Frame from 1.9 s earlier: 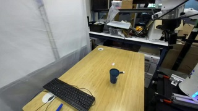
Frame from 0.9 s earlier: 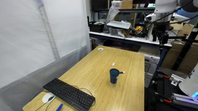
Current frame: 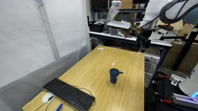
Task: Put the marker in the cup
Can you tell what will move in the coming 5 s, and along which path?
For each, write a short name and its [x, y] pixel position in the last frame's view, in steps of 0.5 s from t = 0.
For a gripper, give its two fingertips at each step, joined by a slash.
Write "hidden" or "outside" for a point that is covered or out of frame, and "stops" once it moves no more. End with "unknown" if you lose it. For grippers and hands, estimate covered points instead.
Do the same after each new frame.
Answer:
gripper: [137, 47]/[142, 52] [137, 48]/[142, 53] [133, 57]/[140, 60] [125, 62]/[131, 67] [122, 64]/[126, 69] [122, 64]/[126, 69] [121, 63]/[125, 68] [120, 66]/[123, 70] [120, 68]/[123, 73] [121, 70]/[123, 74] [120, 70]/[121, 72]

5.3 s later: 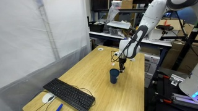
black and white marker: [119, 72] [120, 65] [128, 57] [128, 56] [126, 59] [123, 62] [120, 66] [118, 69] [118, 71] [120, 78] [119, 77]
dark blue cup: [114, 76] [114, 76] [114, 76] [114, 76] [114, 76] [114, 76] [114, 76] [115, 76] [117, 76] [119, 76] [119, 76]
gripper: [121, 71]/[121, 72] [123, 65]/[123, 66] [132, 56]/[132, 56] [131, 53]/[132, 53] [128, 57]/[129, 57] [124, 59]/[126, 59] [122, 64]/[123, 64] [120, 65]/[121, 66] [118, 63]/[120, 64] [116, 62]/[121, 64] [114, 58]/[120, 61]

